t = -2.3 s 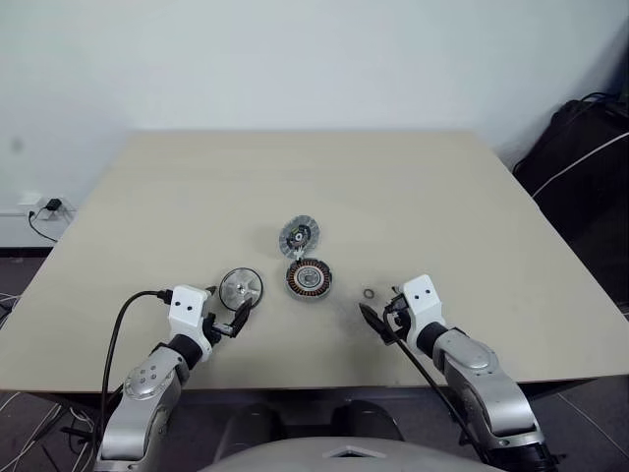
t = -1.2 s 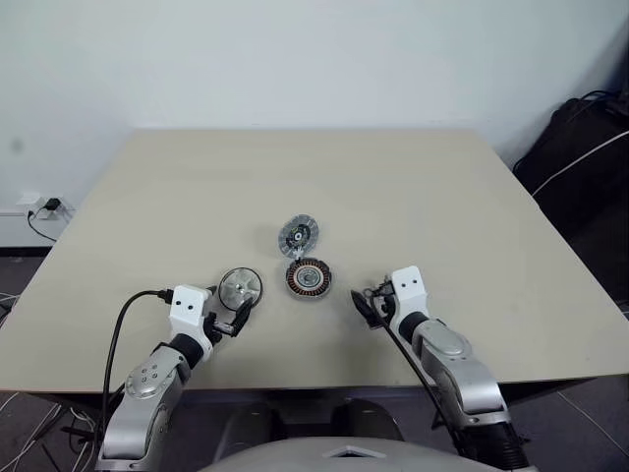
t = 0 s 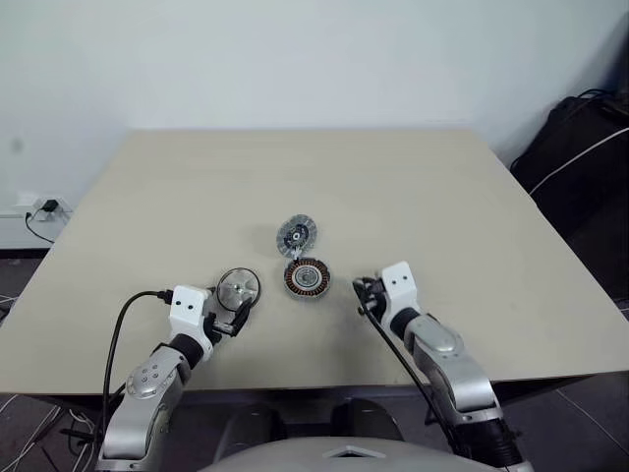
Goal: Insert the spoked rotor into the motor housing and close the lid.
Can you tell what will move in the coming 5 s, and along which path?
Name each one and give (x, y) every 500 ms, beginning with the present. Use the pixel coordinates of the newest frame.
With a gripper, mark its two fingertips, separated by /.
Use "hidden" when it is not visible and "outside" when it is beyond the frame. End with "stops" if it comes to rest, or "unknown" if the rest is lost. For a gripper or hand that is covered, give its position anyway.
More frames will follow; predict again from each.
small metal ring: (365, 281) (322, 276) (307, 277) stops
left gripper: (214, 287)/(251, 299) (214, 289)/(250, 300) (213, 290)/(249, 300) (212, 290)/(249, 300) (212, 289)/(248, 298) (211, 288)/(248, 296) (211, 289)/(247, 297) (202, 284)/(238, 288) (193, 286)/(228, 281) (206, 296)/(237, 286) (231, 287)/(246, 281)
right gripper: (359, 282)/(368, 278) (319, 278)/(327, 273) (304, 279)/(312, 274) (301, 279)/(313, 271) (302, 271)/(317, 260) (304, 271)/(314, 264) (304, 276)/(309, 272) (302, 267)/(307, 264) (312, 260)/(316, 256) (329, 263)/(333, 260) (329, 263)/(333, 260)

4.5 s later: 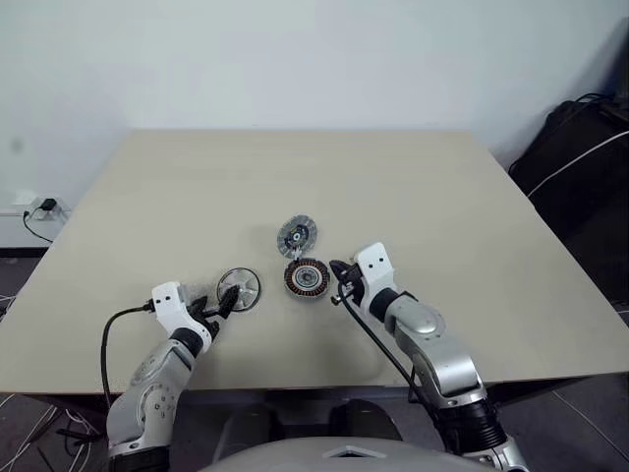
spoked rotor: (240, 289) (241, 286) (243, 284) (254, 262) (265, 240) (292, 235) (304, 251) (315, 268) (317, 273) (311, 279) (312, 285)
round grey motor lid: (298, 236) (298, 236) (298, 236) (299, 236) (299, 236) (300, 236) (300, 236) (300, 236) (303, 236) (315, 241) (330, 249)
left gripper: (206, 296)/(237, 286) (231, 287)/(246, 281) (245, 281)/(251, 276) (254, 266)/(260, 262) (264, 252)/(269, 247) (289, 249)/(294, 245) (299, 265)/(304, 260) (309, 280)/(314, 275) (312, 278)/(317, 271) (306, 272)/(313, 261) (307, 272)/(315, 259)
right gripper: (329, 263)/(333, 260) (329, 263)/(333, 260) (328, 263)/(332, 260) (330, 263)/(333, 260) (331, 263)/(335, 260) (339, 267)/(343, 264) (348, 277)/(352, 274) (356, 286)/(360, 283) stops

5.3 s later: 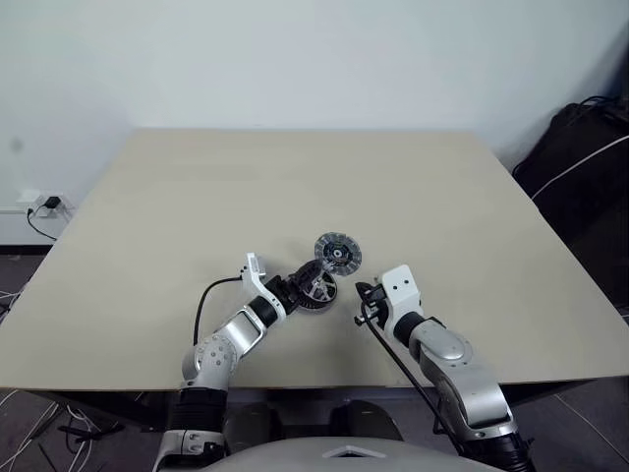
spoked rotor: (316, 287) (314, 288) (313, 288) (312, 288) (312, 288) (312, 287) (313, 287) (313, 286) (313, 284) (331, 292) (337, 296)
motor housing with copper coils: (313, 291) (313, 290) (313, 290) (313, 290) (313, 290) (313, 290) (313, 290) (313, 289) (313, 288) (329, 296) (334, 300)
round grey motor lid: (338, 254) (338, 253) (338, 253) (338, 253) (338, 253) (338, 253) (340, 252) (342, 253) (344, 254) (373, 277) (383, 291)
left gripper: (313, 273)/(321, 261) (295, 265)/(311, 254) (255, 256)/(278, 251) (239, 269)/(255, 269) (249, 286)/(253, 286) (259, 279)/(263, 279) (263, 281)/(267, 281) stops
right gripper: (355, 285)/(359, 282) (355, 285)/(359, 282) (347, 286)/(351, 283) (327, 286)/(332, 282) (305, 282)/(312, 277) (308, 301)/(323, 276) (318, 317)/(329, 277) (320, 312)/(330, 276) (322, 308)/(331, 275) (327, 313)/(341, 281) (316, 315)/(331, 280)

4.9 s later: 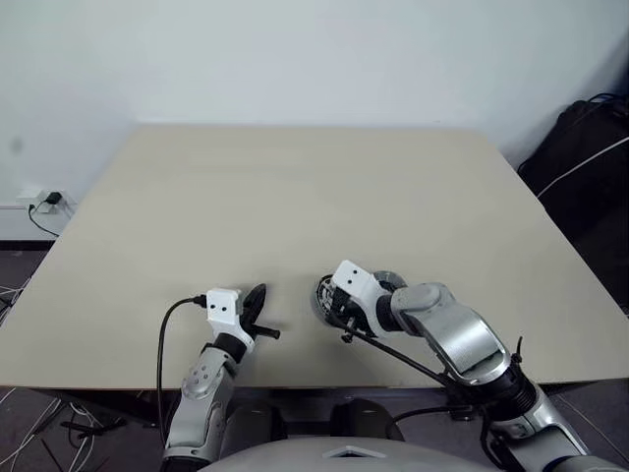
round grey motor lid: (385, 293) (374, 284) (374, 286) (370, 285) (360, 289) (350, 291) (340, 294) (333, 297) stops
right gripper: (325, 317)/(339, 282) (281, 307)/(297, 269) (325, 206)/(331, 188) (399, 282)/(404, 276) (366, 287)/(370, 283) (352, 291)/(356, 286) (338, 294)/(342, 289) (329, 295)/(334, 288) (320, 284)/(330, 265) (317, 302)/(334, 269) (318, 304)/(334, 276)

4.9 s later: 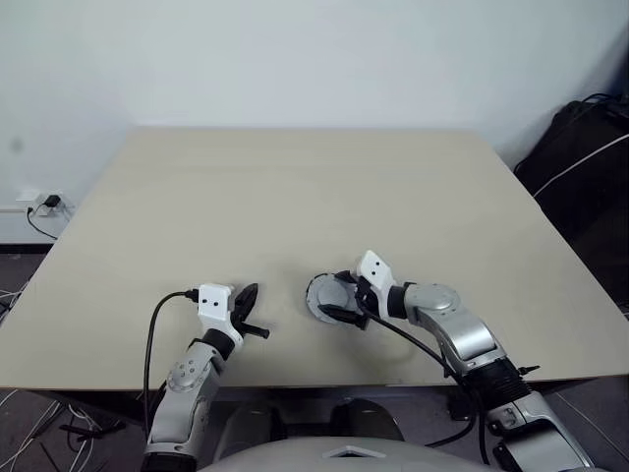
left gripper: (254, 283)/(258, 284) (253, 283)/(257, 284) (253, 283)/(257, 283) (253, 283)/(257, 283) (253, 283)/(257, 283) (253, 283)/(257, 283) (253, 283)/(257, 284) (254, 284)/(258, 285) (255, 284)/(258, 285) (259, 283)/(263, 284) (266, 282)/(271, 283)

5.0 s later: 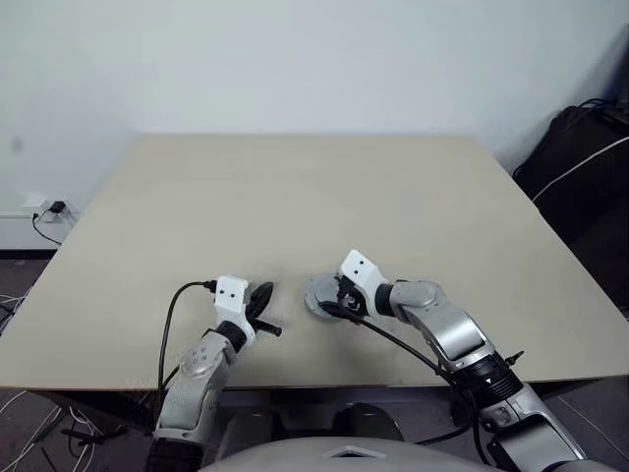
motor housing with copper coils: (328, 299) (328, 299) (329, 299) (337, 299) (340, 299) (339, 299) (336, 298) (330, 298) (328, 300) (323, 300) (315, 280)
round grey motor lid: (328, 296) (328, 296) (329, 296) (337, 296) (340, 295) (339, 295) (336, 294) (330, 294) (328, 296) (323, 297) (315, 276)
left gripper: (268, 282)/(273, 283) (308, 274)/(311, 277) (311, 286)/(314, 289) (318, 292)/(320, 295) (323, 294)/(325, 297) (322, 294)/(324, 297) (320, 293)/(322, 296) (311, 292)/(313, 295) (309, 290)/(311, 294) (253, 258)/(256, 257) (252, 270)/(255, 267)
right gripper: (317, 303)/(335, 277) (317, 303)/(334, 277) (318, 304)/(335, 277) (336, 320)/(355, 288) (357, 297)/(383, 282) (353, 289)/(372, 286) (341, 293)/(347, 291) (342, 300)/(346, 301) (339, 303)/(343, 305) (336, 305)/(340, 308) (329, 284)/(333, 291)

